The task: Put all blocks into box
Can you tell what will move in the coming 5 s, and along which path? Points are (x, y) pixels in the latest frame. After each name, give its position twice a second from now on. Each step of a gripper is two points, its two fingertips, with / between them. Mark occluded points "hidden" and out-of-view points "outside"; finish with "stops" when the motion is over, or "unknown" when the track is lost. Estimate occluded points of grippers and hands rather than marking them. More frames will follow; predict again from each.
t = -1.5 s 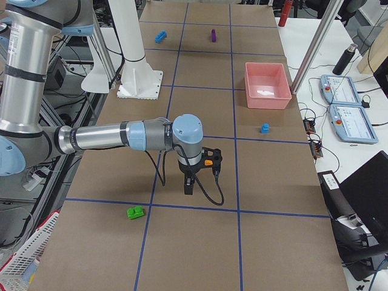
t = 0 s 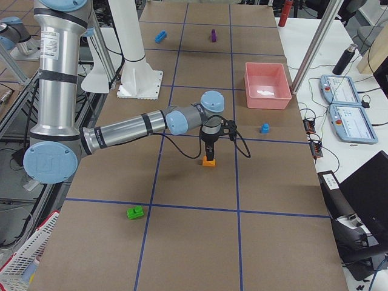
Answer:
orange block: (209, 162) (209, 162) (209, 162) (210, 161) (223, 143) (243, 120) (253, 109) (261, 100) (265, 95) (262, 96) (262, 96)
robot's left gripper: outside outside outside outside outside outside outside outside outside outside (225, 4)/(219, 8)
robot's right gripper: (208, 143)/(209, 160) (208, 150)/(207, 165) (206, 155)/(205, 169) (206, 158)/(206, 164) (213, 149)/(213, 154) (238, 119)/(238, 124) (264, 93)/(264, 97) (271, 86)/(272, 90) (268, 85)/(269, 93) (271, 80)/(272, 90) (272, 78)/(271, 89)

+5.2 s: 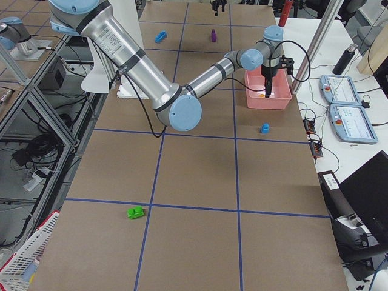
purple block: (213, 36) (213, 36) (213, 36) (213, 36) (213, 36) (214, 36) (218, 35) (230, 36) (240, 41) (246, 55) (252, 68)
robot's left gripper: (223, 12)/(217, 15) (222, 20)/(213, 24) (218, 25)/(208, 27) (216, 30)/(206, 32) (217, 33)/(208, 35) (214, 35)/(211, 35) (217, 32)/(214, 34) (227, 34)/(226, 36) (243, 38)/(243, 40) (259, 47)/(260, 50) (261, 61)/(262, 64)
robot's right gripper: (267, 85)/(267, 97) (245, 103)/(247, 116) (231, 112)/(234, 126) (226, 118)/(228, 132) (226, 118)/(228, 132) (226, 117)/(228, 132) (229, 120)/(231, 134) (239, 123)/(242, 137) (250, 119)/(253, 133) (258, 117)/(262, 130) (263, 123)/(267, 136)

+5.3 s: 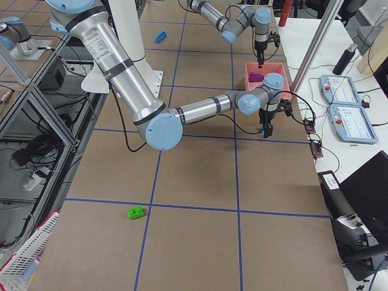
small blue block: (265, 129) (265, 129) (265, 129) (265, 129) (267, 127) (277, 115) (275, 104) (269, 92) hidden hidden hidden
robot's left gripper: (259, 63)/(260, 68) (257, 59)/(258, 67) (257, 58)/(257, 67) (256, 59)/(256, 68) (256, 60)/(256, 68) (252, 56)/(252, 63) (247, 41)/(246, 49) (246, 34)/(243, 41) (245, 33)/(242, 41) (245, 33)/(242, 41) (236, 28)/(233, 35)
robot's right gripper: (262, 124)/(266, 137) (265, 121)/(269, 134) (267, 121)/(270, 133) (266, 122)/(269, 133) (267, 126)/(268, 130) (279, 116)/(280, 120) (283, 90)/(283, 94) (273, 85)/(272, 89) (268, 85)/(267, 90) (269, 80)/(268, 90) (262, 82)/(262, 93)

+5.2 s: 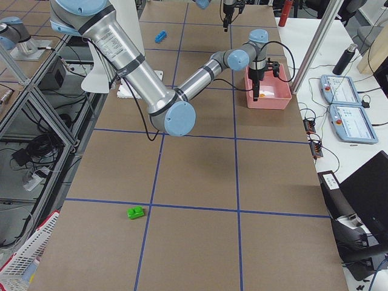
robot's left gripper: (230, 24)/(227, 32) (217, 17)/(213, 24) (207, 21)/(201, 27) (192, 28)/(184, 31) (178, 28)/(169, 30) (171, 30)/(161, 30) (168, 31)/(158, 31) stops
robot's right gripper: (255, 90)/(256, 100) (236, 107)/(237, 120) (223, 115)/(225, 128) (217, 117)/(218, 131) stops

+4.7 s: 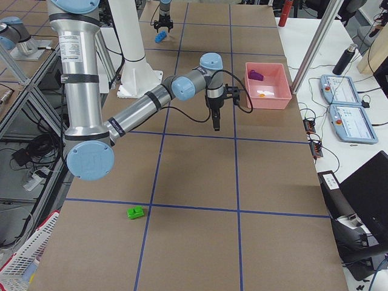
long blue block: (161, 37) (161, 37) (161, 37) (164, 38) (168, 38) (173, 38) (177, 38) (192, 42) (215, 45) (238, 48) (254, 54)
robot's left gripper: (168, 32)/(158, 32) (166, 33)/(158, 33) (165, 33)/(158, 34) (164, 34)/(160, 34) (164, 34)/(160, 34) (165, 36)/(162, 37) (173, 39)/(170, 40) (185, 42)/(183, 44) (202, 45)/(201, 47) (227, 49)/(227, 52) (243, 56)/(244, 59)
robot's right gripper: (217, 117)/(217, 130) (217, 116)/(218, 130) (217, 116)/(218, 130) (217, 116)/(218, 130) (217, 116)/(217, 129) (215, 119)/(216, 134) (211, 129)/(212, 145) (203, 143)/(205, 160) (193, 158)/(196, 176) (186, 173)/(189, 192) (183, 175)/(185, 194)

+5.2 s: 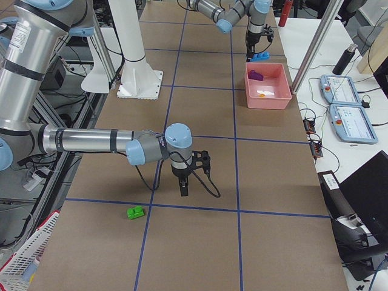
long blue block: (260, 57) (259, 72) (259, 85) stops
green block: (135, 212) (135, 212) (135, 212) (135, 212) (135, 212) (135, 212) (135, 212) (135, 212) (136, 211) (159, 194) (178, 178)
robot's left gripper: (248, 58)/(248, 62) (254, 66)/(255, 69) (254, 66)/(256, 72) (251, 56)/(251, 64) (245, 39)/(242, 46) (244, 29)/(239, 35) (245, 27)/(239, 34) (244, 27)/(239, 34) (244, 27)/(239, 34) (243, 26)/(237, 33) (242, 17)/(238, 23)
robot's right gripper: (183, 175)/(185, 194) (184, 173)/(186, 192) (185, 171)/(186, 190) (176, 170)/(177, 189) (163, 177)/(163, 196) (146, 187)/(147, 206) (138, 199)/(140, 218) (139, 201)/(141, 219) (138, 207)/(139, 215) (150, 194)/(151, 201) (188, 169)/(190, 175)

